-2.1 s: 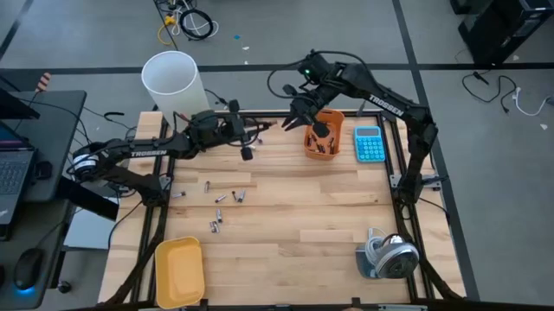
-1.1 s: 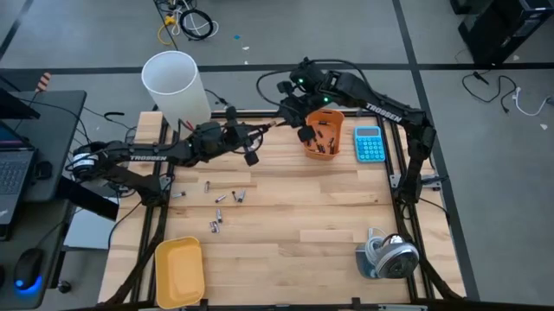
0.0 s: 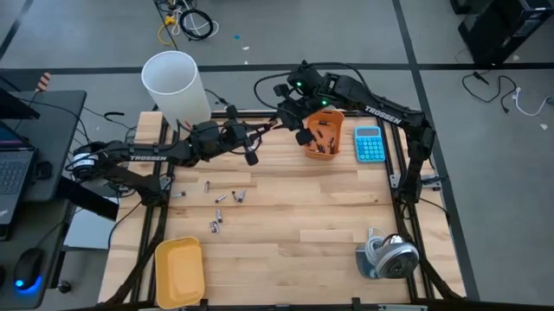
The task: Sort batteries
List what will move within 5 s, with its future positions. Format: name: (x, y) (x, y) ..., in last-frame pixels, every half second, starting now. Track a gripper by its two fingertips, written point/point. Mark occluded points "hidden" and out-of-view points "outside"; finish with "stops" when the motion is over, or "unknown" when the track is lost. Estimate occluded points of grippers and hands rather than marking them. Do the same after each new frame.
robot's left gripper: (267, 125)/(268, 127) (267, 125)/(269, 128) (263, 123)/(267, 131) (260, 121)/(264, 129) (259, 119)/(263, 126) (258, 127)/(262, 135) (266, 139)/(269, 148) (261, 142)/(263, 151) (251, 155)/(252, 164) (240, 165)/(242, 173) (232, 170)/(234, 178)
robot's right gripper: (273, 130)/(270, 124) (273, 128)/(271, 125) (282, 121)/(281, 118) (319, 123)/(320, 121) (324, 135)/(326, 133) (318, 133)/(320, 129) (306, 142)/(306, 138) (299, 145)/(298, 140) (284, 154)/(282, 147) (278, 153)/(280, 146) (270, 162)/(273, 155)

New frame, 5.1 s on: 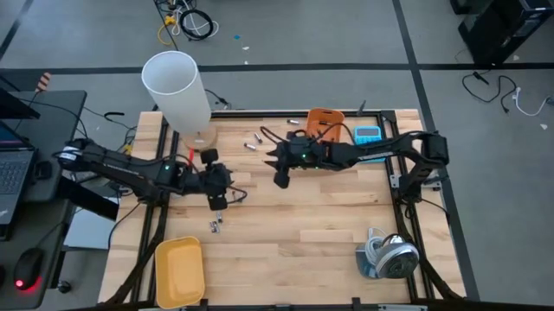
robot's left gripper: (233, 173)/(234, 181) (227, 172)/(229, 180) (225, 172)/(228, 180) (224, 170)/(228, 178) (223, 166)/(227, 174) (221, 167)/(224, 174) (220, 168)/(224, 176) (219, 180)/(222, 188) (210, 184)/(213, 191) (209, 179)/(213, 187) (209, 178)/(213, 185)
robot's right gripper: (265, 161)/(267, 155) (258, 130)/(263, 124) (261, 129)/(265, 123) (263, 129)/(267, 125) (253, 136)/(256, 132) (251, 137)/(255, 133) (252, 141)/(257, 138) (244, 162)/(245, 157) (239, 198)/(236, 191) (243, 199)/(240, 193) (243, 198)/(241, 192)

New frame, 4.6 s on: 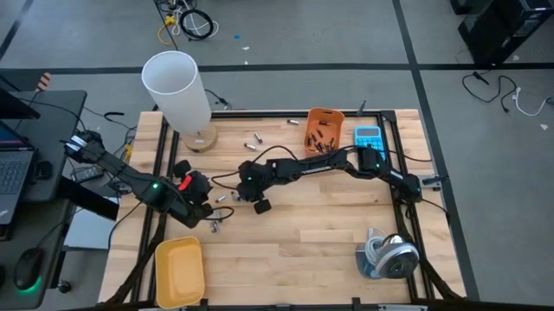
silver battery: (241, 196) (241, 197) (240, 197) hidden hidden hidden hidden hidden (241, 181) (237, 190) (232, 196)
robot's left gripper: (209, 179)/(213, 187) (209, 178)/(213, 185) (209, 178)/(213, 185) (209, 177)/(213, 184) (209, 175)/(214, 182) (210, 178)/(214, 186) (212, 184)/(216, 191) (212, 184)/(216, 191) (219, 181)/(223, 189) (219, 193)/(221, 201) (217, 191)/(220, 200)
robot's right gripper: (243, 199)/(240, 193) (244, 198)/(242, 193) (245, 197)/(242, 191) (238, 202)/(237, 195) (234, 204)/(237, 192) (236, 207)/(241, 196) (241, 201)/(243, 197) (245, 197)/(245, 195) (243, 191)/(243, 189) (240, 188)/(240, 186) (234, 194)/(234, 192)

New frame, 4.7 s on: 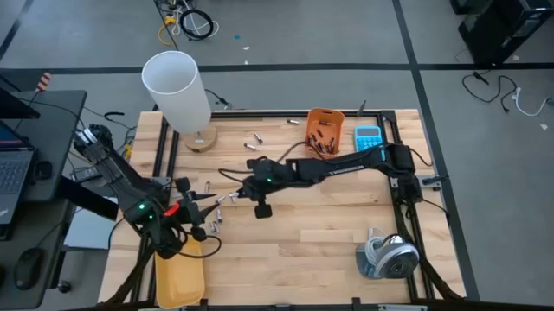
silver battery: (234, 195) (231, 196) (229, 197) (229, 198) (229, 198) (228, 197) (228, 197) (215, 213) (203, 229) hidden hidden
robot's left gripper: (217, 195)/(219, 204) (218, 188)/(222, 196) (223, 190)/(227, 199) (225, 191)/(228, 200) (227, 192)/(230, 200) (227, 193)/(230, 200) (228, 195)/(229, 197) (228, 207)/(228, 209) (193, 231)/(193, 234) (183, 260)/(183, 262) (185, 260)/(185, 265)
robot's right gripper: (238, 196)/(238, 194) (233, 192)/(232, 190) (233, 199)/(232, 196) (233, 198)/(233, 196) (233, 198)/(233, 196) (233, 198)/(233, 196) (233, 199)/(233, 195) (252, 190)/(251, 184) (270, 181)/(270, 175) (266, 182)/(266, 176) (263, 182)/(263, 176)

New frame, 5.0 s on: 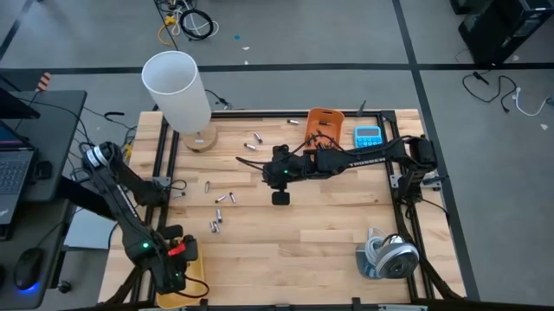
silver battery: (221, 199) (221, 199) (221, 199) (221, 199) (221, 199) (221, 199) (221, 199) (223, 197) (223, 196) (222, 196) (213, 212)
robot's left gripper: (185, 260)/(185, 265) (182, 261)/(182, 266) (181, 260)/(182, 266) (172, 260)/(173, 267) (180, 235)/(182, 242) (188, 226)/(189, 234) (187, 226)/(189, 234) (189, 225)/(191, 233) (190, 225)/(192, 233) (200, 216)/(201, 224) (198, 215)/(201, 222)
robot's right gripper: (263, 182)/(263, 176) (261, 185)/(261, 179) (261, 185)/(261, 179) (255, 186)/(256, 181) (246, 185)/(246, 179) (221, 189)/(221, 183) (219, 203)/(218, 196) (223, 204)/(222, 194) (224, 196)/(224, 194) (222, 198)/(222, 197) (214, 212)/(214, 211)

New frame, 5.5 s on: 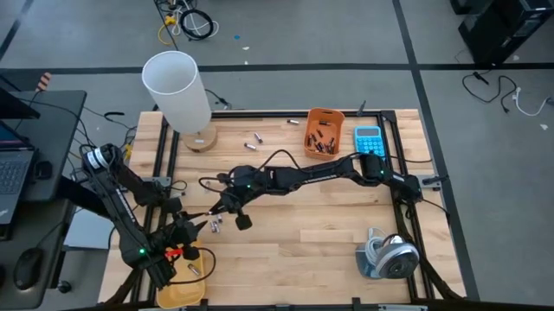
robot's left gripper: (205, 213)/(208, 220) (208, 209)/(211, 216) (208, 209)/(211, 215) (209, 212)/(209, 213) (191, 243)/(191, 245) (171, 272)/(171, 274) (170, 270)/(171, 274) (166, 268)/(168, 275) (168, 267)/(169, 274) (173, 254)/(174, 262) (175, 251)/(176, 258)
robot's right gripper: (211, 214)/(211, 213) (210, 215)/(210, 215) (210, 215)/(210, 215) (211, 217)/(210, 214) (227, 208)/(226, 204) (244, 206)/(243, 203) (240, 204)/(239, 200) (237, 203)/(236, 199) (236, 202)/(235, 195) (236, 204)/(236, 190) (233, 203)/(233, 187)

